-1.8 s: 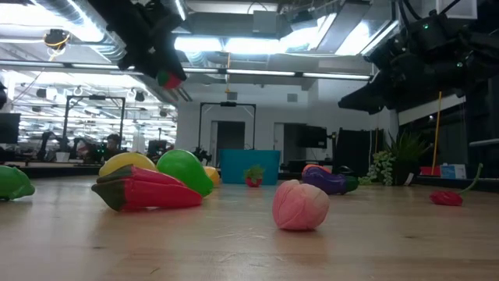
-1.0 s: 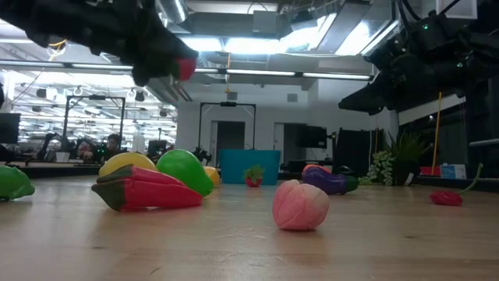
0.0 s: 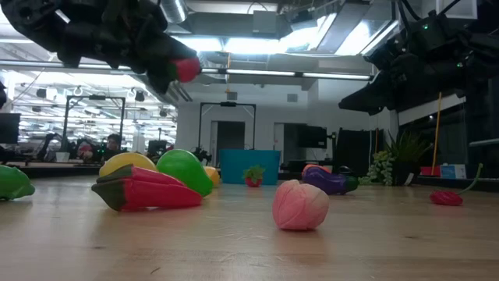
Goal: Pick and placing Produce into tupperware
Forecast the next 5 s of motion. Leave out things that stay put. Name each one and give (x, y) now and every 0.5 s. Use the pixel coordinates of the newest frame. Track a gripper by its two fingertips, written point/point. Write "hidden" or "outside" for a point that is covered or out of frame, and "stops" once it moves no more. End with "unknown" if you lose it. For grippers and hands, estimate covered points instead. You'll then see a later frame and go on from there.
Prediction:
red toy strawberry: (185, 69) (189, 78) (218, 88) (248, 105) (251, 120) (248, 137) (246, 150) (245, 151) hidden hidden hidden
robot's left gripper: (201, 70)/(196, 56) (203, 78)/(200, 67) (228, 87)/(227, 77) (261, 106)/(263, 99) (260, 124)/(265, 120) (256, 142)/(260, 140) (252, 153)/(257, 152) (249, 155)/(254, 154) (248, 155)/(254, 154) (241, 150)/(247, 149) (260, 129)/(266, 128)

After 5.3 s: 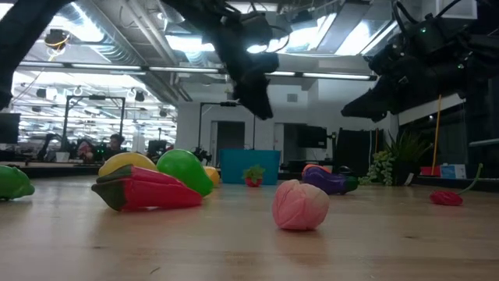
robot's left gripper: (264, 119)/(270, 117) (237, 93)/(241, 87) (197, 70)/(195, 60) (179, 78)/(177, 70) (177, 89)/(177, 84) (175, 96)/(176, 91) (174, 98)/(174, 93) stops
robot's right gripper: (346, 115)/(343, 118) (345, 114)/(342, 117) (342, 99)/(339, 104) (339, 97)/(337, 102) (345, 118)/(342, 127) (334, 124)/(330, 131) (329, 126)/(325, 133) (332, 159)/(325, 162) (325, 173)/(320, 172) (319, 174)/(314, 172) (319, 186)/(314, 184)

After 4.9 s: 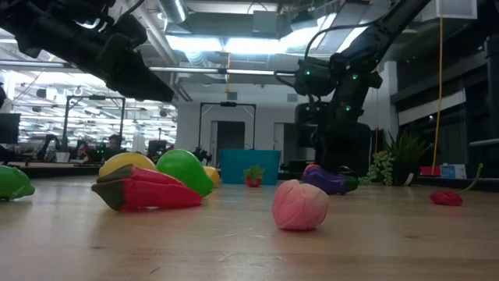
round orange toy fruit: (318, 176) (318, 176) (318, 176) (318, 176) (317, 155) (318, 122) (328, 103) (342, 94) (344, 90) (338, 86) (341, 77)
robot's right gripper: (321, 187)/(315, 184) (318, 188)/(313, 185) (317, 191)/(312, 189) (316, 191)/(312, 189) (314, 167)/(311, 167) (312, 129)/(313, 132) (324, 111)/(325, 116) (334, 90)/(336, 97) (331, 102)/(332, 111) (328, 87)/(326, 98) (337, 65)/(332, 76)

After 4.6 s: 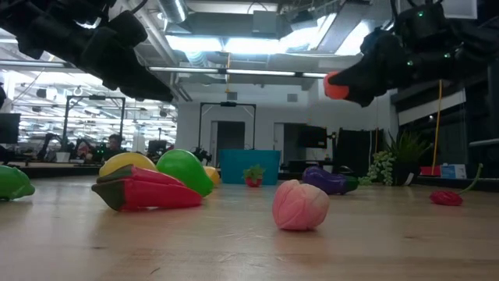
round orange toy fruit: (337, 85) (342, 74) (344, 76) (327, 93) (289, 106) (267, 113) (267, 113) (271, 109) (264, 122) (259, 140) hidden
robot's right gripper: (329, 87)/(326, 98) (338, 69)/(333, 80) (335, 75)/(335, 83) (319, 96)/(324, 100) (277, 112)/(282, 113) (256, 124)/(260, 123) (262, 124)/(262, 126) (268, 117)/(265, 122) (259, 132)/(258, 136) (255, 149)/(256, 154) (257, 158)/(258, 163)

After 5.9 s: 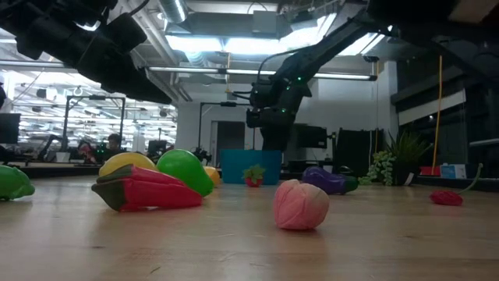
robot's left gripper: (171, 102)/(167, 99) (171, 102)/(167, 99) (171, 102)/(167, 99) (171, 102)/(167, 99) (171, 102)/(167, 99) (172, 101)/(169, 95) (174, 97)/(172, 90) (176, 90)/(172, 82) stops
robot's right gripper: (262, 168)/(264, 173) (262, 168)/(264, 173) (261, 161)/(264, 167) (259, 131)/(261, 137) (262, 96)/(262, 104) (312, 64)/(308, 74) (349, 53)/(341, 65) (364, 90)/(353, 103) (373, 95)/(362, 112) (406, 91)/(391, 115) (414, 83)/(399, 109)

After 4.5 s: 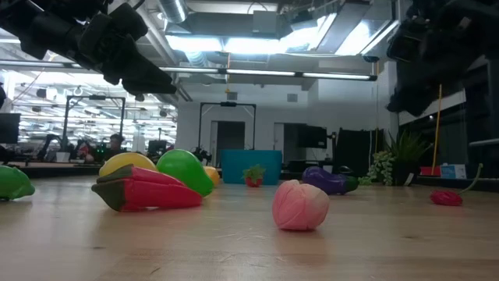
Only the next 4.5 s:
small red chili with long green stem: (449, 196) (449, 196) (449, 196) (449, 196) (449, 196) (449, 196) (448, 195) (453, 192) (407, 137) (356, 78)
robot's right gripper: (406, 91)/(391, 115) (414, 83)/(399, 109) (447, 113)/(436, 132) (458, 160)/(445, 170) (455, 201)/(442, 203) (454, 223)/(441, 220) (454, 223)/(450, 221) (453, 215)/(452, 215) (398, 153)/(398, 153) (349, 84)/(349, 84)

